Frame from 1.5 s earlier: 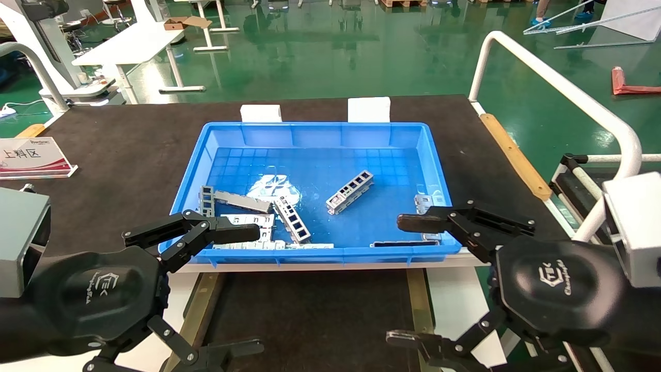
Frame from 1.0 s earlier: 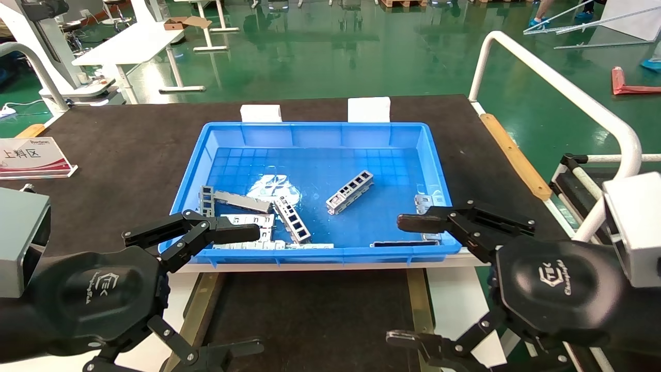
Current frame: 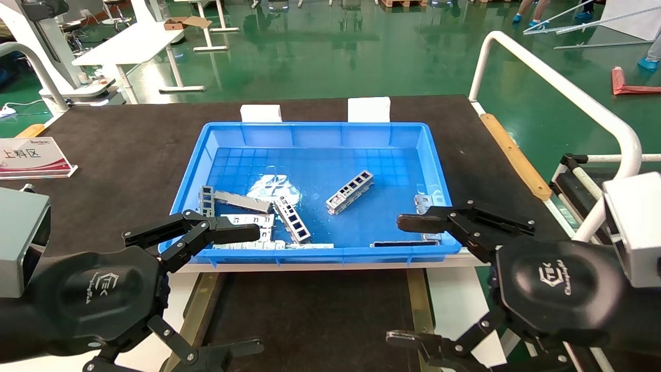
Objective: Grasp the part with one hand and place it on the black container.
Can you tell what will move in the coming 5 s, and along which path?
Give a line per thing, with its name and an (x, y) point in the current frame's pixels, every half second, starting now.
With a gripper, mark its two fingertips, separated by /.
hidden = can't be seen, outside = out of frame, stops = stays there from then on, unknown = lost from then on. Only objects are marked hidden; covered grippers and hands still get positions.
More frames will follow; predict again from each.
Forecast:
robot's left gripper: (221, 333)/(226, 237) (221, 333)/(226, 237) (232, 317)/(233, 231) (264, 276)/(256, 212) (302, 225)/(284, 183) (329, 189)/(306, 158) (351, 181)/(326, 155) (349, 194)/(324, 170) (350, 205)/(324, 182) (350, 209)/(326, 189) (346, 207)/(330, 194)
robot's right gripper: (402, 322)/(407, 233) (402, 322)/(407, 233) (402, 322)/(407, 233) (402, 322)/(407, 233) (402, 322)/(407, 233) (402, 322)/(407, 233) (402, 322)/(407, 233) (402, 322)/(407, 233) (402, 322)/(407, 233) (399, 317)/(404, 236) (391, 300)/(395, 247)

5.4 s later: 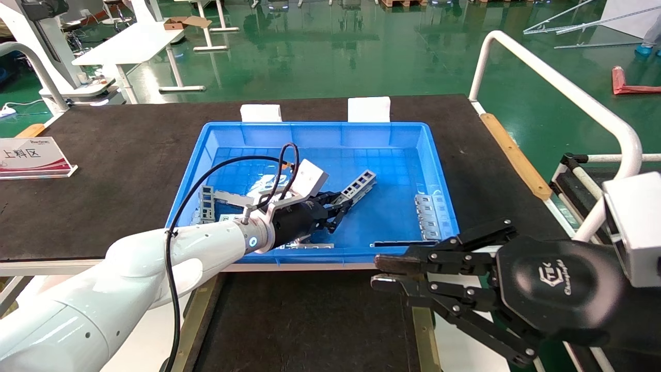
gray metal part with square holes: (353, 191) (371, 161) (382, 177) (374, 265) (347, 334) (321, 332) (315, 309) (311, 298) (317, 302) stops
robot's left gripper: (342, 201)/(334, 194) (348, 173)/(342, 169) (361, 178)/(356, 172) (343, 255)/(340, 246) (326, 345)/(322, 336) (309, 346)/(303, 342) (305, 322)/(298, 321) (304, 310)/(298, 310) (308, 311)/(302, 312) (313, 311)/(302, 311) (316, 330)/(295, 321)
robot's right gripper: (387, 284)/(389, 260) (387, 274)/(387, 269) (387, 274)/(387, 269) (387, 274)/(387, 269) (387, 274)/(387, 269) (387, 274)/(387, 269) (387, 274)/(387, 269) (387, 274)/(387, 269) (387, 274)/(387, 269) (387, 281)/(388, 262) (391, 300)/(395, 247)

